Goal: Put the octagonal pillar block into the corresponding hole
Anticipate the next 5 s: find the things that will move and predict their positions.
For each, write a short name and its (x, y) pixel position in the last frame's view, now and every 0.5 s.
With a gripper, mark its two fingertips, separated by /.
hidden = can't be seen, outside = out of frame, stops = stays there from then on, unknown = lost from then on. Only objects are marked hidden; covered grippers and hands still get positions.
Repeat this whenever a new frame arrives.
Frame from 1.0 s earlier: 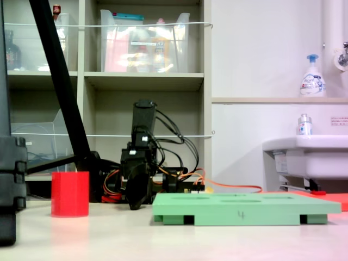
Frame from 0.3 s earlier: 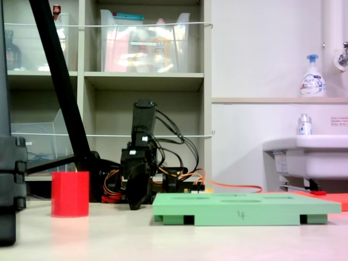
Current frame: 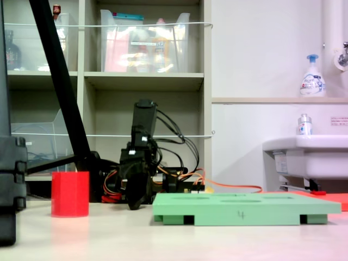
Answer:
red octagonal block: (70, 194) (70, 194) (70, 194) (70, 194) (70, 194) (71, 192) (79, 187) (120, 167) (165, 160) (187, 170) (191, 173)
black robot gripper: (132, 207)/(134, 209) (98, 187)/(134, 198) (90, 144)/(127, 156) (60, 149)/(109, 172) (37, 162)/(93, 191) (43, 173)/(93, 191) (56, 177)/(101, 187) (101, 157)/(144, 166) (146, 152)/(189, 158) (169, 161)/(211, 166) (172, 165)/(216, 170)

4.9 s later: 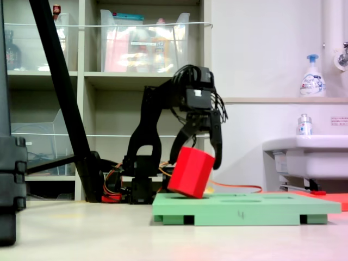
red octagonal block: (191, 172) (194, 177) (195, 182) (195, 182) (195, 183) (195, 183) (192, 190) (191, 193) stops
black robot gripper: (172, 164)/(215, 169) (175, 168)/(219, 174) (178, 172)/(221, 180) (178, 173)/(221, 181) (166, 163)/(223, 183) (163, 163)/(221, 183) (158, 152)/(215, 170) outside outside outside (142, 207)/(142, 209)

